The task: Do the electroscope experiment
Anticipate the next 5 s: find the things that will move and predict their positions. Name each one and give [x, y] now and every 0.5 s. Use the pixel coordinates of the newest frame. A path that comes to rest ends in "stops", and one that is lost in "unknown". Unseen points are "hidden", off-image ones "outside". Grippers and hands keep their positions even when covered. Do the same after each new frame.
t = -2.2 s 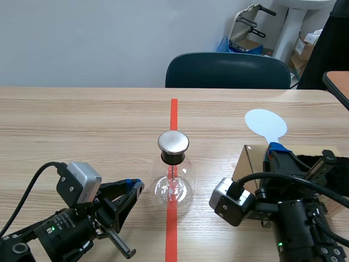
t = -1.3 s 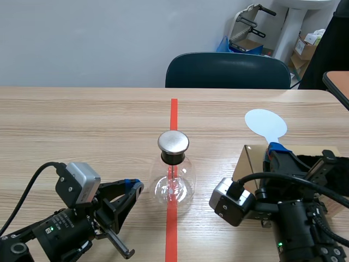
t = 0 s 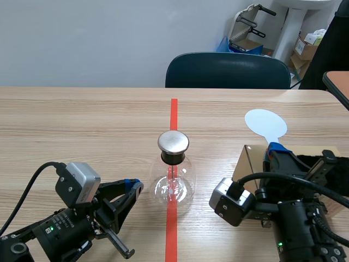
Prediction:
white paddle with red tape: [269, 134] [269, 134] [269, 134] [272, 152] [285, 171] [282, 180] [280, 183] stops
robot's left gripper: [139, 185] [137, 186] [126, 197] [122, 229] [135, 213] [155, 203] [125, 207] [100, 239] stops
robot's right gripper: [272, 147] [272, 147] [272, 147] [276, 162] [295, 190] [289, 194] [286, 200] stops

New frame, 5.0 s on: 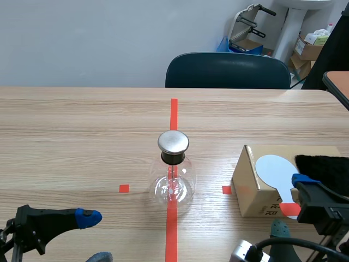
robot's left gripper: [98, 237] [98, 238] [98, 238] [98, 238] [98, 238] [98, 238] [90, 230] [78, 182] [32, 167] outside [42, 149]
robot's right gripper: [286, 201] [286, 201] [286, 201] [286, 201] [286, 201] [287, 201] [284, 202] [287, 224] [295, 201] [311, 109] [254, 117]

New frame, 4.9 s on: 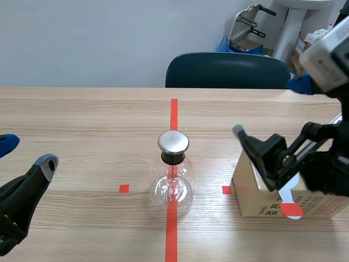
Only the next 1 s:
robot's left gripper: [30, 149] [60, 136] [60, 121]
robot's right gripper: [265, 106] [246, 140] [248, 122]

